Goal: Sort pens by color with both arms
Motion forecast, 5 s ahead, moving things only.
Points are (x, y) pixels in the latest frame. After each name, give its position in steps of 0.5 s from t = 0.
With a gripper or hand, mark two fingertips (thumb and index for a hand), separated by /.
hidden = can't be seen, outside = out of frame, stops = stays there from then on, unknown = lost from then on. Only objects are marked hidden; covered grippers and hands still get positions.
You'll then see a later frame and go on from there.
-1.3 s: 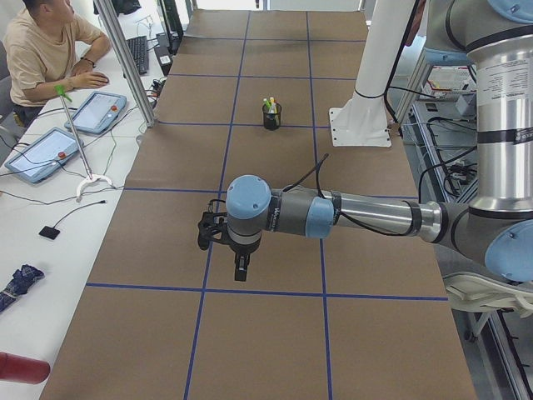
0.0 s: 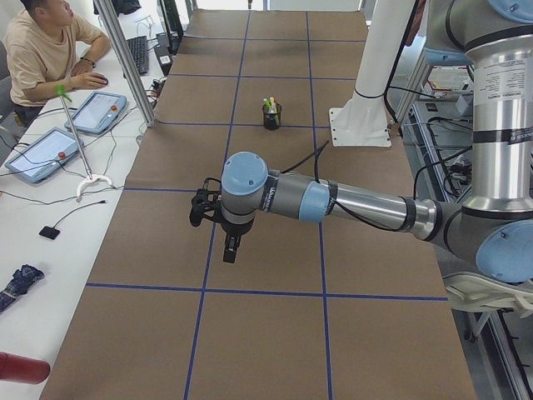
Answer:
robot's left gripper: (229, 256)/(236, 227) (220, 228)/(231, 201) (217, 193)/(225, 168) (227, 155)/(231, 133) (248, 137)/(250, 119) (261, 122)/(262, 108) (268, 116)/(270, 105) (272, 116)/(273, 107) stops
robot's right gripper: (250, 10)/(249, 3) (247, 16)/(244, 9) (245, 22)/(243, 15) (245, 34)/(245, 27) (245, 38)/(245, 31) stops

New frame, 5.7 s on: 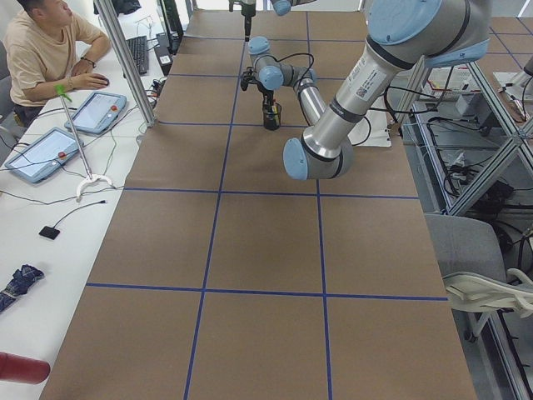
robot's left gripper: (270, 112)/(272, 106) (270, 114)/(271, 109) (272, 114)/(273, 108) (272, 114)/(273, 109) (272, 115)/(273, 109) (272, 115)/(273, 110) (272, 115)/(273, 111) (272, 113)/(273, 110) (273, 109)/(274, 107) (275, 104)/(275, 101) (274, 98)/(274, 95)

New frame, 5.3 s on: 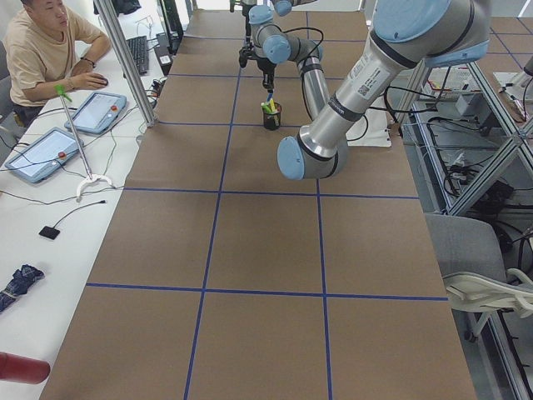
blue marker: (269, 97) (252, 92) (236, 86) (225, 86) (220, 90) (215, 95) (215, 99) (218, 102) stops
human hand on the right: (97, 74)/(107, 80) (97, 74)/(107, 80) (97, 74)/(107, 80) (97, 74)/(107, 80) (97, 74)/(107, 80) (97, 74)/(107, 80) (97, 74)/(107, 80) (97, 74)/(107, 80) (97, 74)/(108, 80) (93, 72)/(103, 78) (82, 67)/(90, 73)
robot's left gripper: (271, 93)/(271, 90) (262, 84)/(262, 81) (247, 80)/(247, 77) (226, 81)/(225, 78) (215, 86)/(214, 83) (218, 94)/(217, 91) (225, 98)/(224, 95) (229, 98)/(226, 87) (230, 88)/(229, 73) (230, 83)/(230, 70) (223, 84)/(227, 71)

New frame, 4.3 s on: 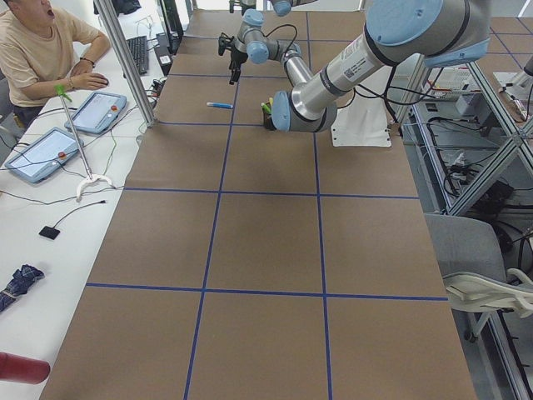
human hand on the right: (97, 74)/(108, 80) (86, 69)/(95, 75) (78, 65)/(86, 71) outside outside outside outside outside outside outside outside
robot's left gripper: (231, 85)/(231, 71) (225, 82)/(228, 69) (222, 102)/(229, 88) (219, 127)/(229, 112) (222, 144)/(233, 127) stops
robot's right gripper: (248, 43)/(248, 35) (245, 43)/(245, 35) (241, 48)/(243, 40) (244, 58)/(249, 51) (254, 82)/(263, 73) (253, 103)/(263, 91) (261, 109)/(268, 98) (269, 112)/(273, 103) (273, 113)/(276, 105) (275, 114)/(278, 107) (277, 113)/(279, 110)

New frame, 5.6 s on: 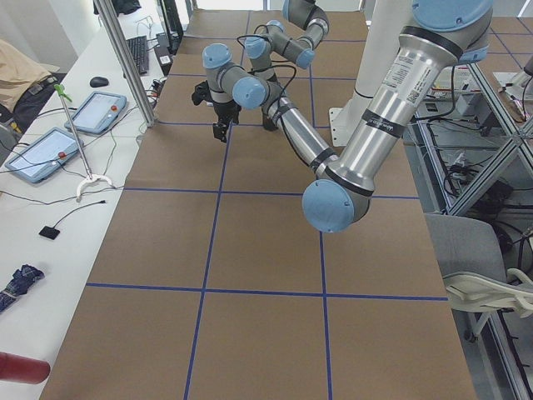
robot's right gripper: (278, 111)/(279, 109) (277, 100)/(278, 98) (268, 85)/(269, 82) (254, 79)/(255, 76) (234, 92)/(235, 90) (216, 105)/(216, 102) (215, 107)/(216, 104) (220, 109)/(220, 107) (221, 110)/(221, 107) (221, 113)/(222, 102) (219, 108)/(221, 96)

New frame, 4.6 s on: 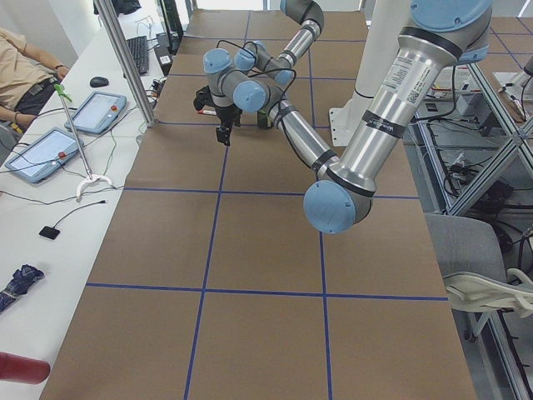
robot's left gripper: (228, 145)/(238, 127) (228, 141)/(237, 123) (233, 127)/(238, 109) (244, 114)/(247, 98) (248, 109)/(249, 94) (248, 101)/(248, 89) (246, 104)/(248, 94) (246, 107)/(250, 97) (250, 104)/(254, 94) stops
robot's right gripper: (221, 113)/(222, 100) (219, 106)/(221, 94) (217, 89)/(219, 79) (213, 73)/(215, 63) (214, 57)/(215, 49) (214, 47)/(214, 39) (215, 43)/(214, 35) stops

